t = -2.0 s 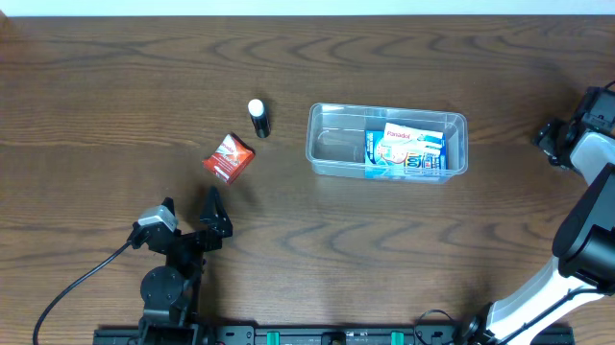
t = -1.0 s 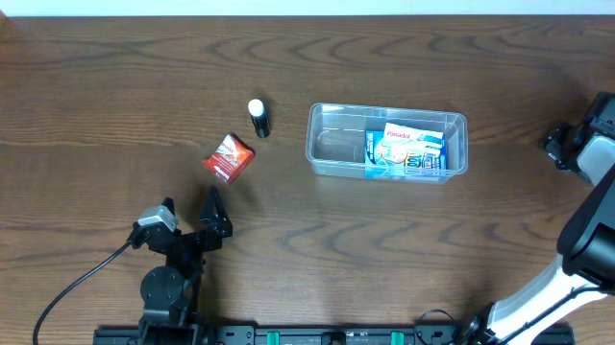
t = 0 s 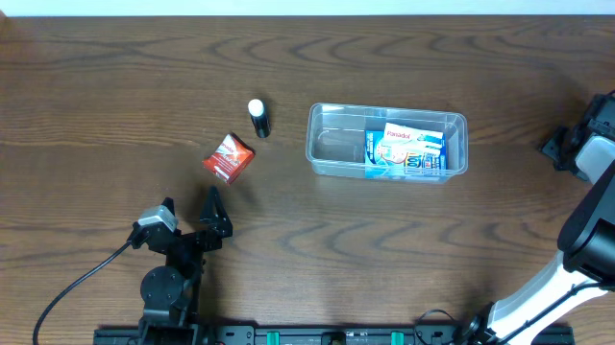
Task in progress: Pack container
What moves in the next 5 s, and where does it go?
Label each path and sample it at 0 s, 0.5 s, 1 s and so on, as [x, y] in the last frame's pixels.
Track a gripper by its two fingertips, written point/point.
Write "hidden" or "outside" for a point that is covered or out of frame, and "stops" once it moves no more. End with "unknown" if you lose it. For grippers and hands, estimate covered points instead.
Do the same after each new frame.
dark green Zam-Buk box: [557, 148] [564, 134] [526, 106] [461, 113] [411, 130] [397, 144] [393, 148] [394, 140] [392, 137] [389, 135] [386, 134]
robot's right gripper: [556, 149]/[581, 165] [558, 134]/[581, 150] [515, 103]/[543, 114] [432, 113]/[464, 114] [397, 137]/[429, 133] [383, 153]/[415, 148] [381, 156]/[413, 152] [383, 144]/[404, 141] [381, 130]/[381, 130] [383, 122]/[383, 122] [386, 131]/[386, 131]

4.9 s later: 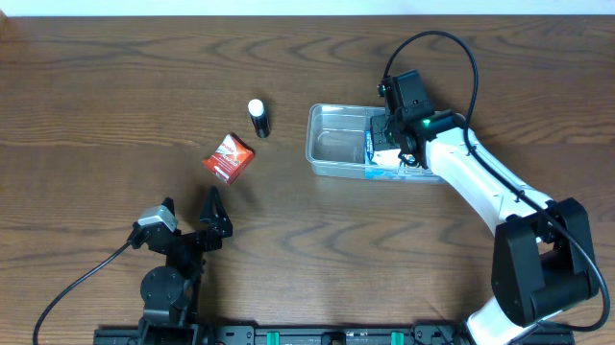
clear plastic container: [386, 143] [386, 145] [387, 154] [388, 160] [388, 160] [388, 160] [389, 161] [391, 168] [393, 175] stops
dark green Zam-Buk box: [386, 133] [385, 141] [388, 161] [393, 172] [394, 172] [394, 172] [394, 174] [397, 181] [399, 188] stops
blue printed box: [405, 155] [405, 157] [406, 163] [407, 166] [407, 167] [407, 167] [408, 168] [409, 172] stops
robot's right gripper: [387, 129]/[387, 129] [381, 136]/[381, 136] [383, 148]/[383, 148] [387, 156]/[387, 156] [387, 153]/[387, 153] [390, 157]/[390, 157] [390, 140]/[390, 140] [393, 164]/[393, 164] [409, 158]/[409, 158] [430, 172]/[430, 172] [428, 176]/[428, 176]

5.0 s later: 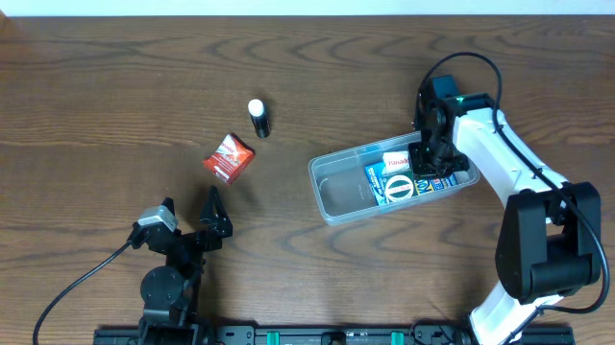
clear plastic container: [393, 175] [393, 172] [393, 168] [393, 168] [393, 168] [393, 168] [393, 168] [390, 161] [388, 154] [386, 149] [386, 149]
dark green Zam-Buk box: [399, 188] [398, 184] [398, 180] [398, 179] [398, 179] hidden hidden hidden hidden hidden [386, 162]
white Panadol box: [412, 158] [408, 155] [404, 152] [403, 151] [403, 151] [403, 151] [403, 151] [403, 146] [403, 141] stops
blue printed box: [410, 176] [410, 172] [409, 168] [409, 167] [409, 167] [409, 167] [409, 167] [408, 162] [406, 159] stops
robot's right gripper: [428, 176]/[428, 176] [427, 160]/[427, 160] [411, 164]/[411, 164] [409, 148]/[409, 148] [372, 187]/[372, 187] [340, 227]/[340, 227] [349, 226]/[349, 226] [338, 208]/[338, 208] [334, 191]/[334, 191] [344, 162]/[344, 162] [499, 124]/[558, 121]

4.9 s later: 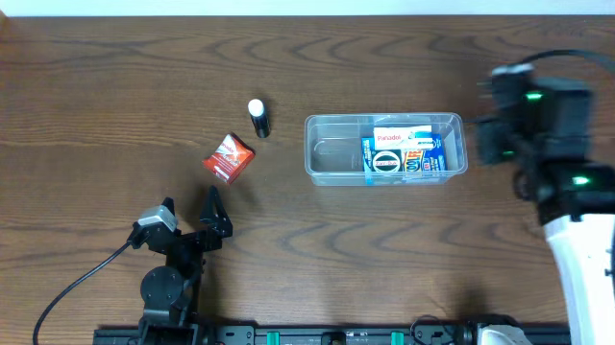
robot's left gripper: [170, 198]/[212, 189] [170, 198]/[212, 189] [170, 198]/[212, 189] [164, 199]/[207, 187] [158, 190]/[211, 184] [171, 129]/[223, 129] [183, 128]/[228, 145] [194, 140]/[232, 155] [204, 147]/[240, 162] [211, 145]/[244, 164] [213, 149]/[244, 167]
robot's right gripper: [478, 120]/[513, 111] [538, 130]/[599, 138] stops

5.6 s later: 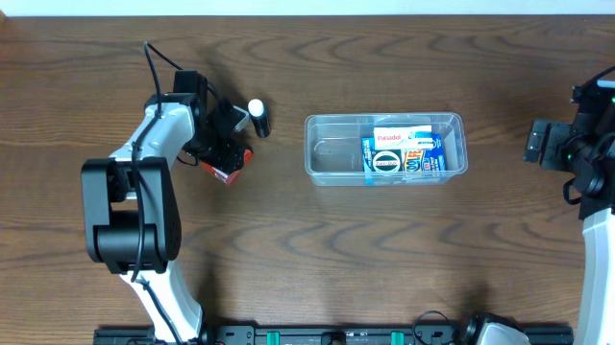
small red box: [227, 158] [226, 134] [301, 117] [357, 121] [361, 130] hidden hidden hidden hidden hidden hidden
robot's left gripper: [217, 152]/[240, 165] [214, 127]/[241, 134] [284, 113]/[314, 117] [338, 117]/[368, 123] [344, 126]/[371, 132] [343, 126]/[369, 132] [337, 132]/[363, 133] [333, 150]/[358, 149] stops

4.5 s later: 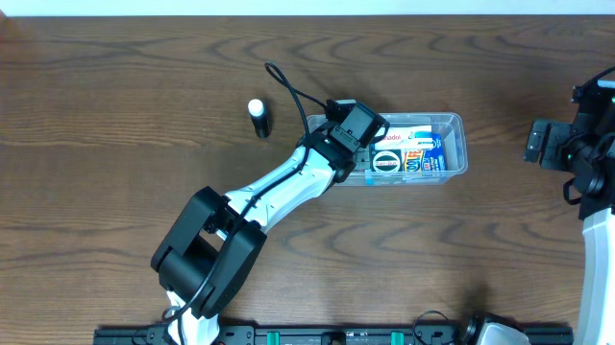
robot's left gripper: [336, 148]/[361, 147] [334, 150]/[359, 149] [340, 151]/[365, 151] [337, 149]/[363, 149] [334, 149]/[366, 149] [334, 149]/[366, 149] [326, 152]/[349, 152] [332, 145]/[333, 145] [327, 155]/[327, 155] [321, 139]/[322, 139] [331, 150]/[331, 150]

